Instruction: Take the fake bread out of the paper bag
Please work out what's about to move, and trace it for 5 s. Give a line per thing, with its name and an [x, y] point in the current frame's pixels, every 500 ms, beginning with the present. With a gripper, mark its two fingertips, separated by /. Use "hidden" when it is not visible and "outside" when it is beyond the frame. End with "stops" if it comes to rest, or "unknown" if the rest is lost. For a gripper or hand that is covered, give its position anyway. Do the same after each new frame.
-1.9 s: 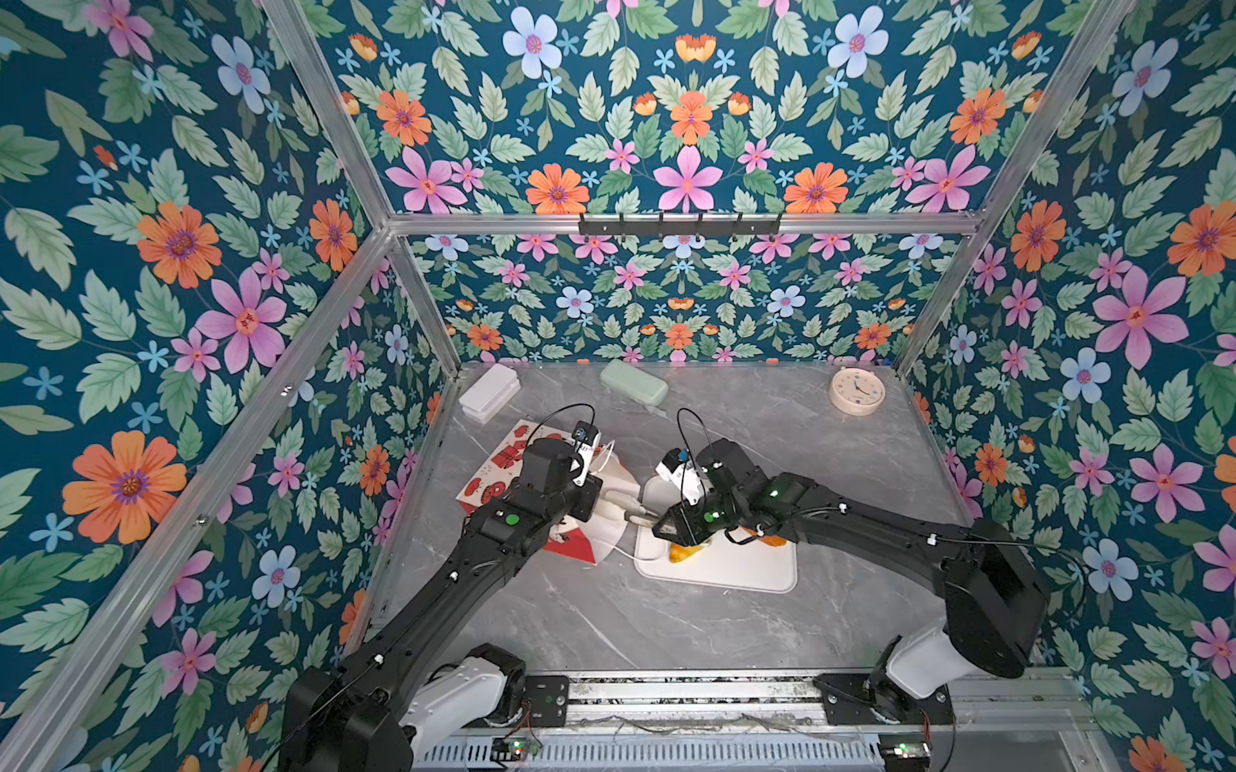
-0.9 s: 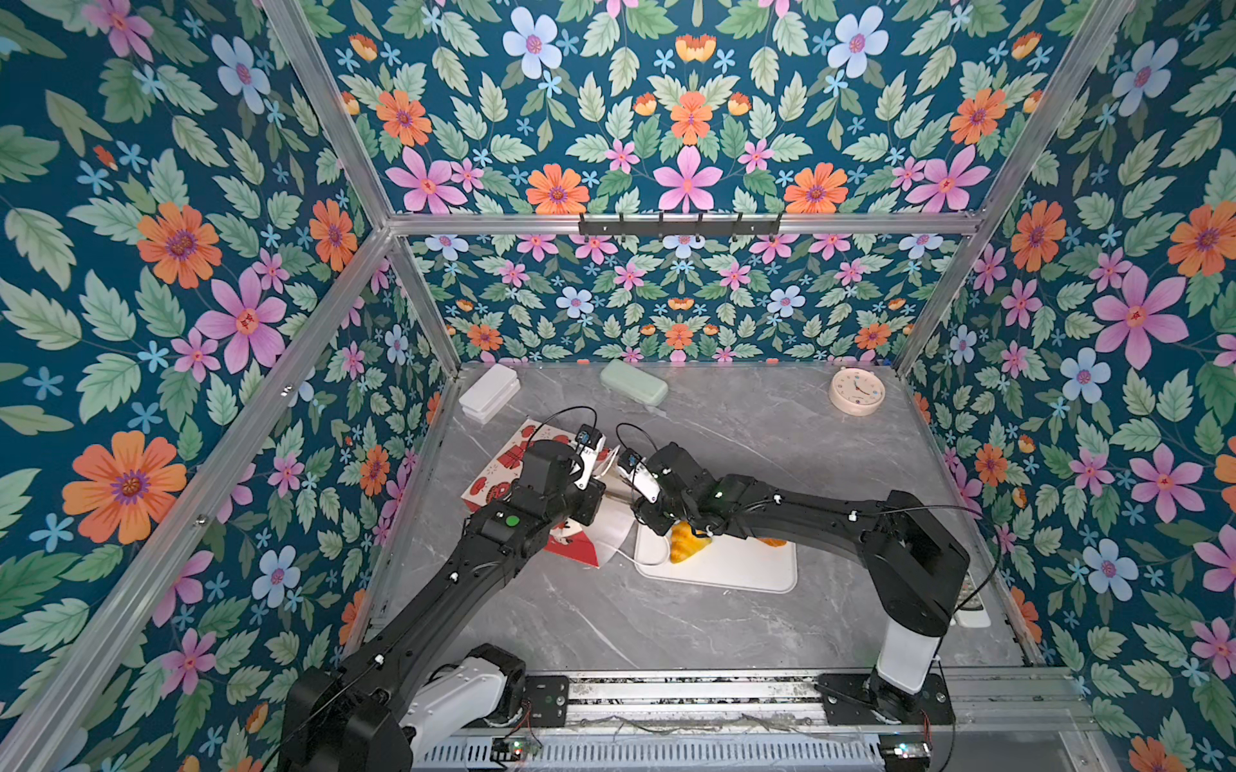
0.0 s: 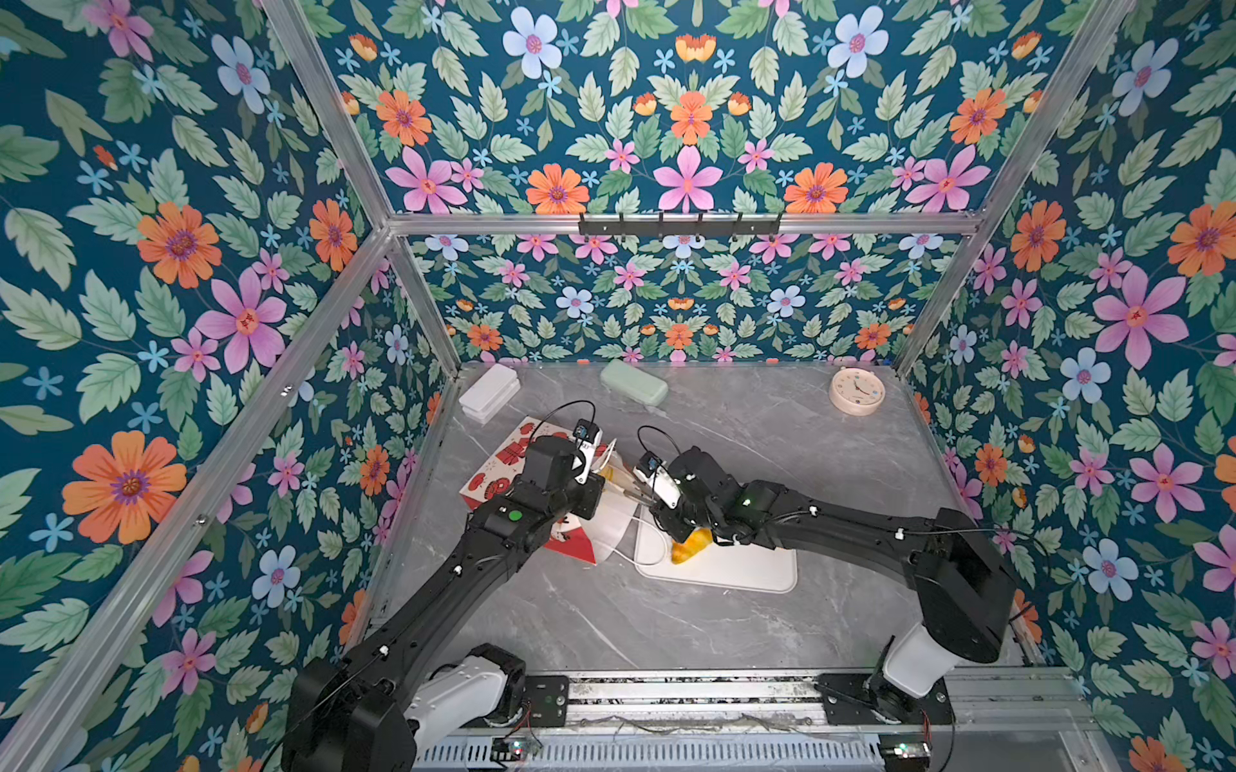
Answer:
round ridged bun: [605, 471] [635, 479] [697, 500] [738, 523] [747, 533] [742, 541] [732, 547] stops
white-tipped tongs: [639, 492] [682, 506] [736, 527] [765, 550] [769, 564] [762, 573] [758, 580] [754, 582] [748, 583] [748, 578] [749, 571]
robot's right gripper: [653, 510]/[660, 501] [697, 528]/[705, 519] [763, 558]/[774, 550] [791, 581]/[803, 574] [793, 595]/[805, 587] [781, 614]/[796, 601] [768, 630]/[786, 614] [763, 622]/[782, 607] [741, 622]/[758, 609] [762, 622]/[779, 611] [756, 606]/[772, 595]

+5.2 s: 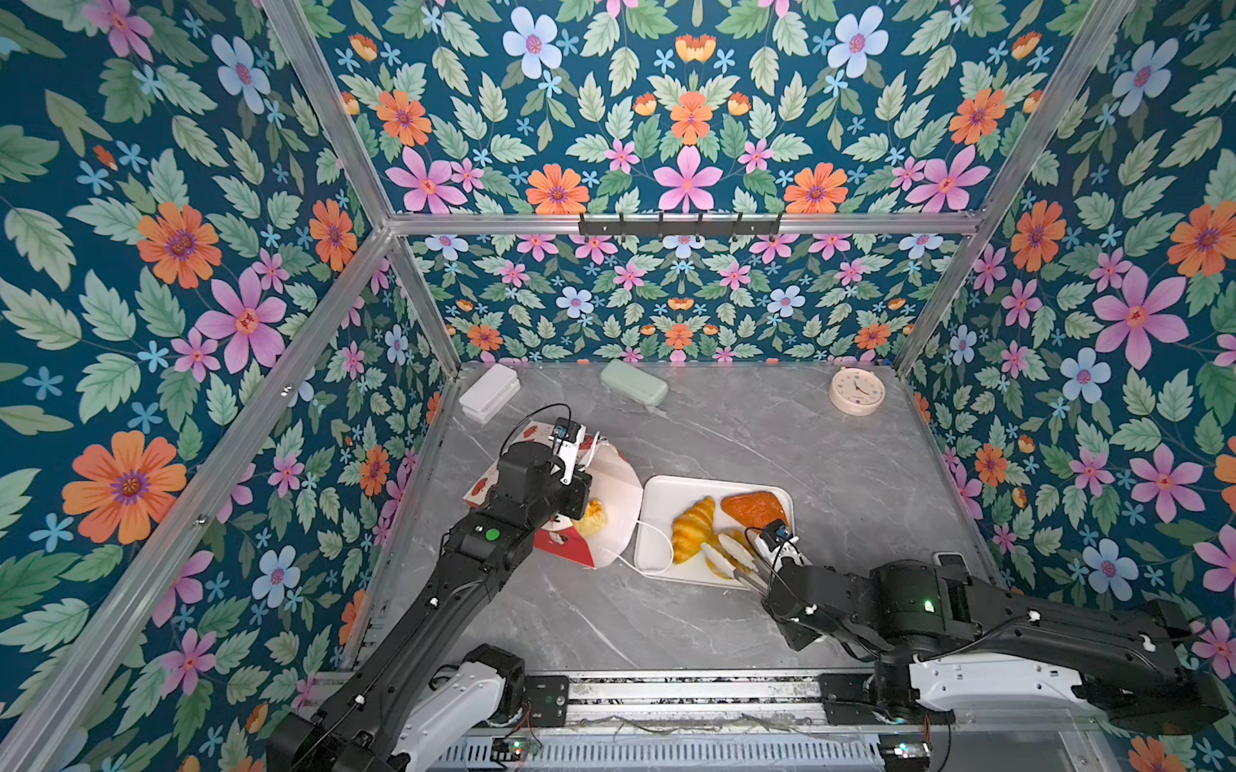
white-tipped tongs: [749, 567] [754, 567] [760, 570] [764, 573] [768, 572] [771, 570] [772, 567] [769, 558] [675, 533] [631, 524] [629, 524]
robot's right gripper: [764, 605]/[781, 594] [778, 610]/[797, 599] [769, 613]/[787, 602] [762, 610]/[775, 601] [783, 603]/[795, 593] [780, 599]/[791, 591] [770, 601]/[787, 590] [780, 583]/[798, 573] [667, 555]/[683, 541] [646, 539]/[662, 527] [646, 551]/[658, 541]

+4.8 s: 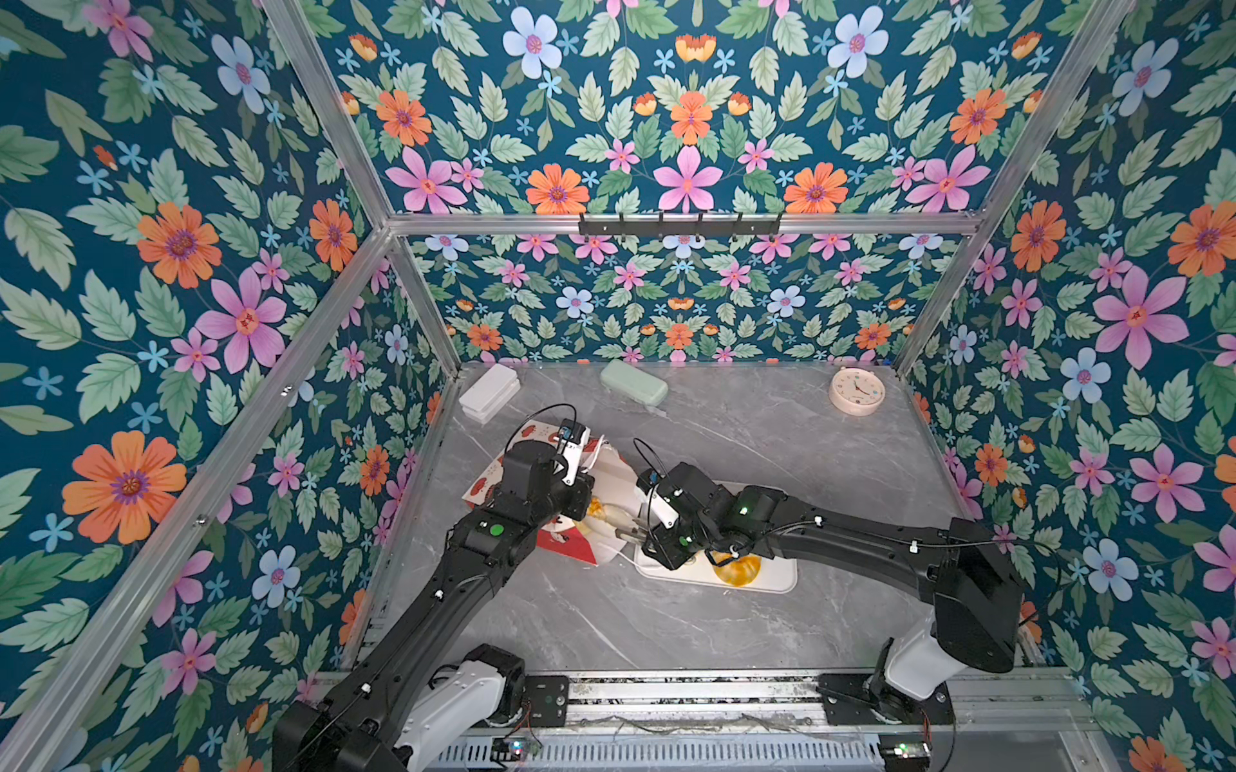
small oblong bread roll: [583, 513] [585, 512] [601, 511] [625, 496] [659, 481] [660, 488] [663, 492] stops
white-tipped tongs: [628, 525] [633, 521] [658, 524] [683, 516] [715, 502] [715, 502] [717, 502] [724, 502] [692, 492] [635, 514] [620, 516]
robot's right gripper: [645, 550]/[659, 539] [648, 547]/[656, 541] [679, 549]/[687, 542] [701, 540]/[710, 533] [745, 526]/[754, 520] [733, 525]/[741, 518] [731, 526]/[739, 518] [738, 529]/[752, 518] [708, 516]/[721, 505] [652, 535]/[664, 528] [641, 533]/[655, 529]

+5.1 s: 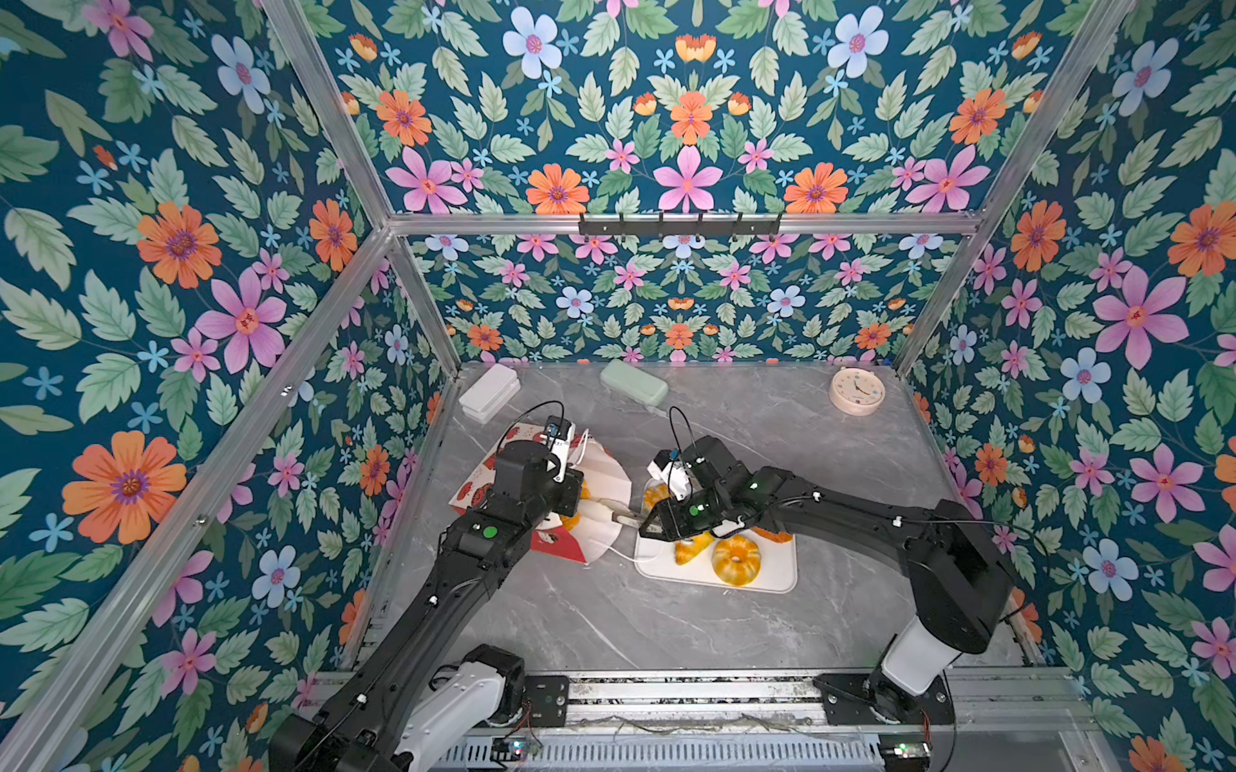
ring-shaped bread: [566, 500] [566, 500] [566, 500] [570, 500] [587, 501] [614, 486] [674, 481] [711, 499] [725, 506] stops
white-tipped tongs: [618, 515] [612, 511] [605, 506] [614, 507] [643, 510] [682, 506] [733, 507] [763, 527] [779, 539] [788, 546] [772, 519]
robot's right gripper: [641, 532]/[655, 529] [637, 526]/[650, 524] [627, 518]/[639, 518] [634, 519]/[641, 519] [665, 525]/[672, 523] [702, 528]/[710, 524] [760, 542]/[769, 539] [781, 562]/[791, 561] [793, 573]/[805, 572] [795, 578]/[816, 579] [786, 556]/[805, 554]

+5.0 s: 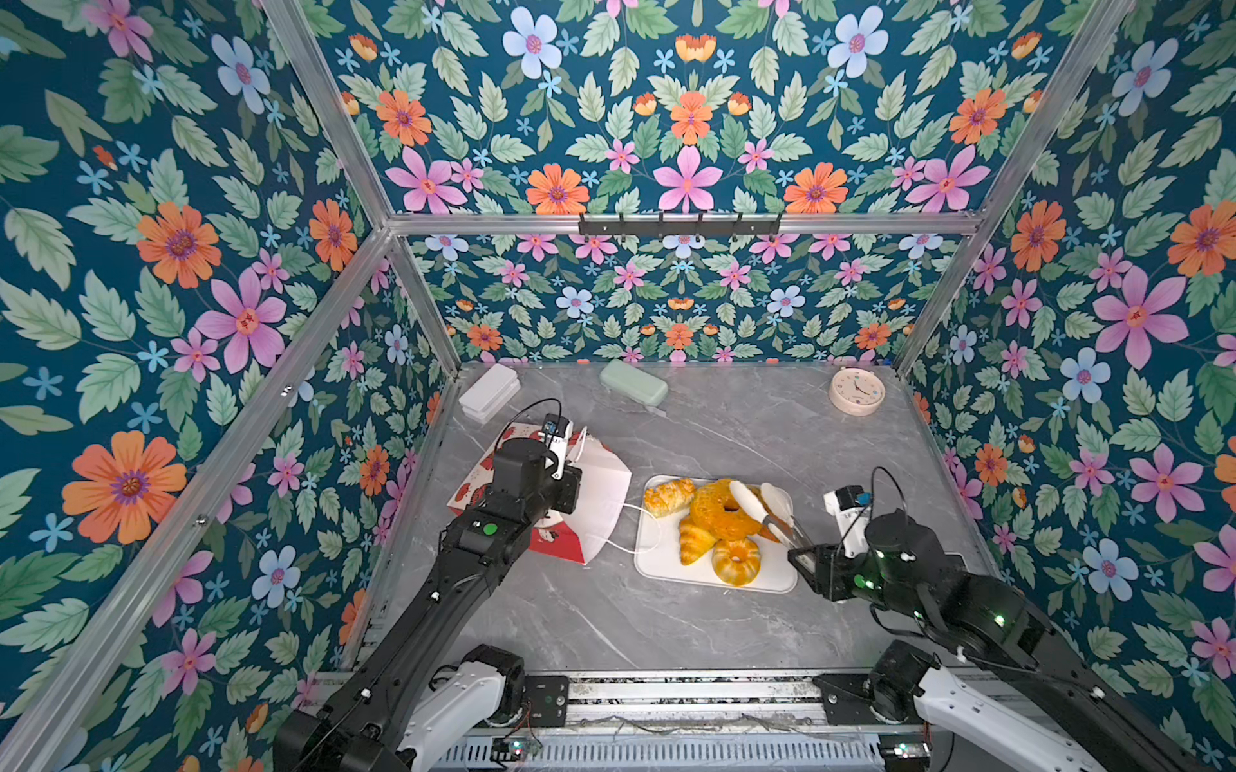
red and white paper bag: [541, 492] [551, 483] [553, 465] [548, 480] [549, 492] [550, 496] [550, 496] [554, 490] stops
white-tipped tongs: [772, 519] [643, 519] [605, 531] [606, 529] [601, 512] [586, 499] [579, 496] stops
robot's left gripper: [571, 464]/[571, 464] [573, 451]/[573, 451] [588, 435]/[588, 436] [583, 469]/[583, 470] [581, 478]/[581, 478] [584, 475]/[584, 475] stops
robot's right gripper: [786, 556]/[805, 554] [666, 546]/[680, 537] [623, 567]/[635, 556] [629, 549]/[641, 540] [621, 534]/[634, 524] [604, 516]/[618, 509] [597, 509]/[612, 504] [588, 502]/[603, 498] [586, 500]/[601, 497] [588, 497]/[603, 495] [598, 501]/[608, 499]

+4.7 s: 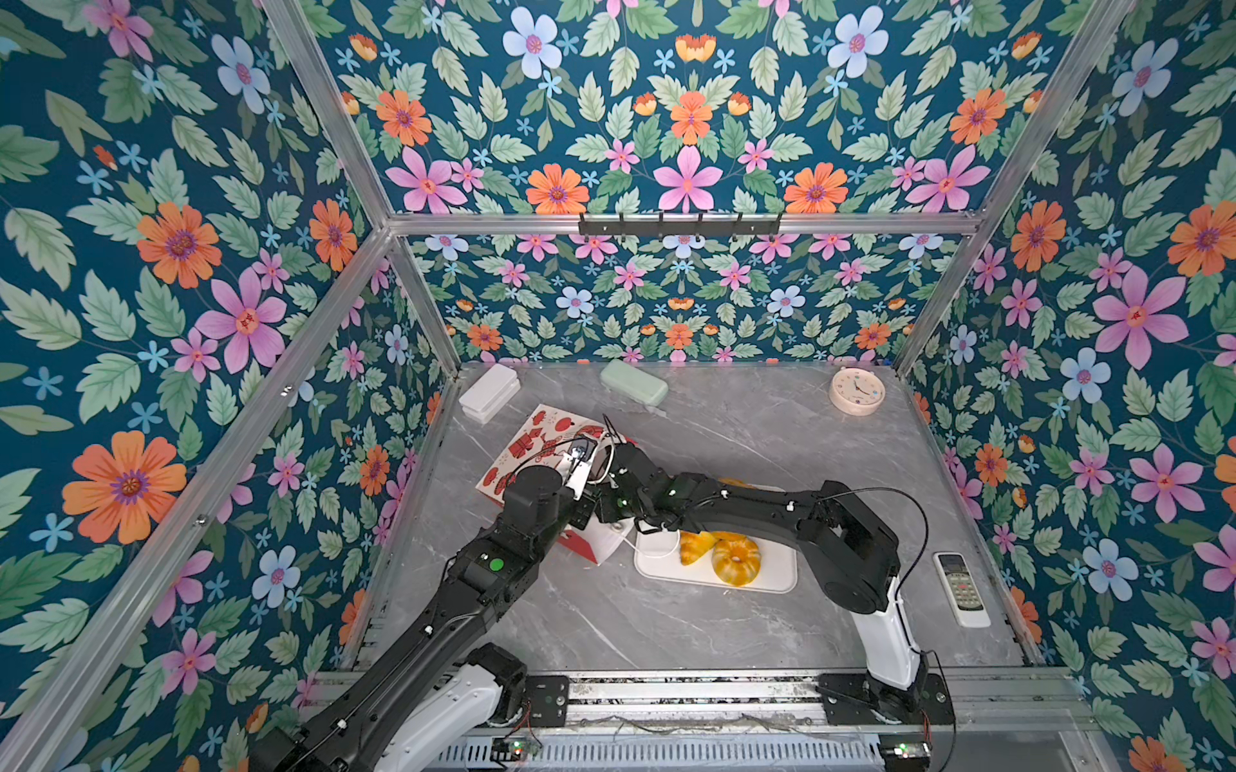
red and white paper bag: [556, 482] [556, 482] [555, 480] [553, 478] [555, 474] [558, 473] [558, 478] [559, 479] [554, 478] [543, 480] [525, 486]
smooth oval bun: hidden hidden hidden hidden hidden hidden hidden [597, 459] [620, 473] [656, 497] [660, 533]
white-tipped tongs: [572, 490] [579, 491] [581, 489] [577, 485] [576, 484] [577, 482] [590, 485] [618, 488] [657, 497] [699, 515] [706, 543]
robot's left gripper: [589, 467]/[589, 468] [587, 467]/[587, 467] [587, 466]/[587, 467] [586, 466]/[586, 466] [590, 460]/[590, 460] [593, 463]/[593, 463] [591, 463]/[591, 463] [590, 464]/[590, 464] [583, 461]/[583, 461] [571, 461]/[571, 461] [551, 462]/[551, 462]
robot's right gripper: [591, 498]/[604, 496] [605, 503]/[615, 501] [602, 502]/[616, 500] [590, 494]/[604, 492] [584, 498]/[600, 495] [586, 494]/[595, 493] [605, 503]/[614, 501] [626, 506]/[635, 504] [671, 530]/[680, 527] [720, 545]/[731, 541] [726, 571]/[736, 566]

